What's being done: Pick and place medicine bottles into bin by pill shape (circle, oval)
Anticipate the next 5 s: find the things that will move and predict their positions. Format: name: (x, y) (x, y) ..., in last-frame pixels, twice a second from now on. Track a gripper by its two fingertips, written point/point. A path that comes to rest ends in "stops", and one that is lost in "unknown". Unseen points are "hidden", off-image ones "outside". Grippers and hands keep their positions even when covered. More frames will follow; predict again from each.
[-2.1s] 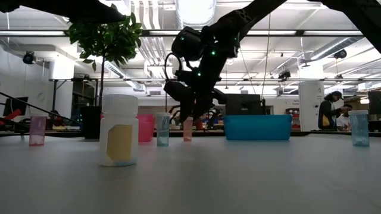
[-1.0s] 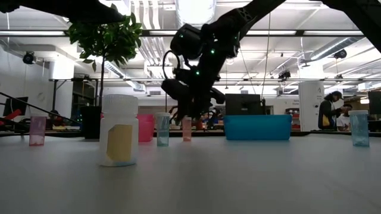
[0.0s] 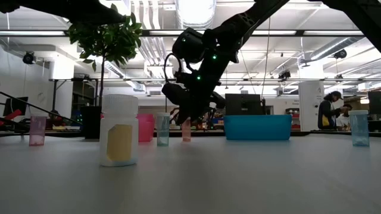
orange pill bottle: (186, 130) (197, 111) (207, 92) (236, 97) (240, 116) hidden hidden hidden hidden hidden hidden
robot's left gripper: (125, 18)/(122, 16) (125, 18)/(121, 16) (125, 18)/(122, 16) (126, 18)/(122, 16) (127, 19)/(124, 17) (127, 19)/(124, 17) (127, 19)/(124, 17) (127, 19)/(124, 17) (127, 19)/(124, 17) (134, 4)/outside (162, 22)/outside
robot's right gripper: (185, 120)/(190, 120) (184, 116)/(189, 116) (200, 86)/(205, 86) (238, 86)/(243, 87) (235, 108)/(240, 108) (232, 118)/(237, 118) (232, 118)/(237, 118) (231, 121)/(239, 121) (229, 104)/(239, 105) (220, 59)/(226, 60) (233, 8)/(230, 11)

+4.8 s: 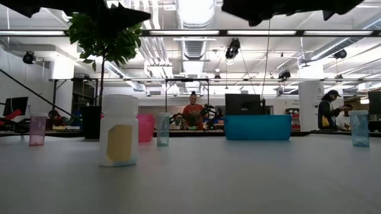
robot's left gripper: (151, 15)/outside (159, 47)/(162, 16) (144, 75)/(151, 47) (144, 76)/(151, 48) (146, 77)/(153, 50) (150, 71)/(158, 45) (144, 70)/(155, 52) (164, 95)/(167, 95) (172, 96)/(174, 97) (164, 104)/(162, 106) (161, 53)/(158, 48)
robot's right gripper: (225, 5)/(223, 9) (238, 19)/(234, 21) (237, 20)/(235, 22) (237, 20)/(235, 22) (234, 19)/(233, 20) (237, 11)/(237, 11) outside outside outside (245, 4)/(244, 4) (231, 55)/(231, 55)

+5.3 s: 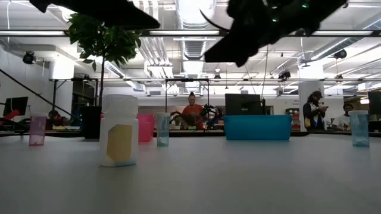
teal pill bottle: (163, 130) (163, 130) (163, 130) (163, 130) (163, 130) (187, 118) (227, 99) (256, 107) (260, 121) hidden hidden
robot's left gripper: (158, 26)/(156, 24) (138, 17)/(135, 16) (136, 17)/(133, 16) (136, 17)/(133, 16) (136, 17)/(133, 16) (136, 17)/(133, 16) (137, 15)/(134, 13) (137, 14)/(134, 12) (141, 6)/outside (151, 17)/(150, 4) (151, 17)/(150, 5)
robot's right gripper: (206, 56)/(205, 59) (173, 82)/(177, 85) (164, 104)/(169, 105) (163, 115)/(167, 115) (163, 118)/(166, 118) (167, 106)/(169, 106) (218, 76)/(221, 77) (254, 100)/(259, 100) (258, 112)/(263, 111) (260, 120)/(265, 119) (260, 120)/(265, 119)

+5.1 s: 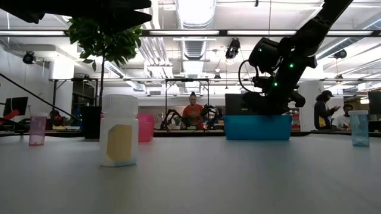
robot's left gripper: (151, 17)/(150, 5) (151, 16)/(150, 4) (151, 17)/(150, 5) (151, 31)/(150, 14) (74, 99)/(81, 81) (31, 99)/(44, 94) (25, 107)/(37, 107) (19, 104)/(33, 105) (30, 107)/(45, 108) (29, 113)/(43, 118) (29, 119)/(36, 122)
robot's right gripper: (260, 120)/(265, 119) (257, 118)/(266, 116) (251, 92)/(259, 92) (245, 50)/(248, 52) (242, 41)/(243, 43) (237, 31)/(238, 31) (237, 36)/(237, 37) stops

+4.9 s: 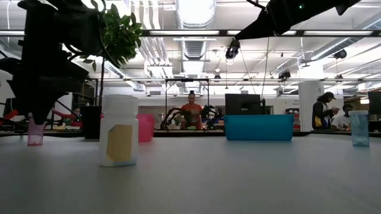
pink pill bottle: (36, 129) (68, 114) (102, 105) (139, 115) (170, 124) (171, 127) stops
robot's left gripper: (29, 118)/(37, 123) (31, 118)/(36, 121) (117, 89)/(121, 88) (167, 104)/(168, 104) (166, 115)/(168, 116) (166, 118)/(168, 119) (168, 118)/(170, 120) (161, 111)/(162, 113) (169, 58)/(167, 57) (155, 16)/(153, 15) (135, 20)/(132, 19)
robot's right gripper: (237, 37)/(237, 38) (237, 37)/(237, 38) (237, 37)/(237, 38) (237, 38)/(238, 38) (237, 38)/(238, 39) (237, 38)/(238, 39) (237, 39)/(238, 39) (238, 40)/(239, 42) (241, 72)/(242, 74) (207, 72)/(209, 74) (186, 83)/(190, 85)

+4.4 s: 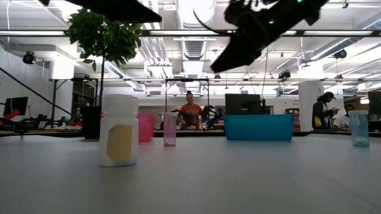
pink pill bottle: (170, 130) (170, 130) (170, 130) (170, 130) (170, 130) (170, 130) (170, 128) (179, 108) (200, 86) (233, 92) (249, 109)
robot's left gripper: (161, 19)/(159, 18) (137, 20)/(135, 20) (132, 17)/(129, 16) stops
robot's right gripper: (214, 68)/(215, 70) (190, 81)/(194, 83) (179, 94)/(184, 95) (175, 109)/(179, 110) (171, 119)/(175, 119) (171, 116)/(174, 116) (171, 116)/(173, 116) (174, 93)/(176, 95) (201, 77)/(204, 78) (230, 83)/(233, 84) (247, 102)/(251, 102)

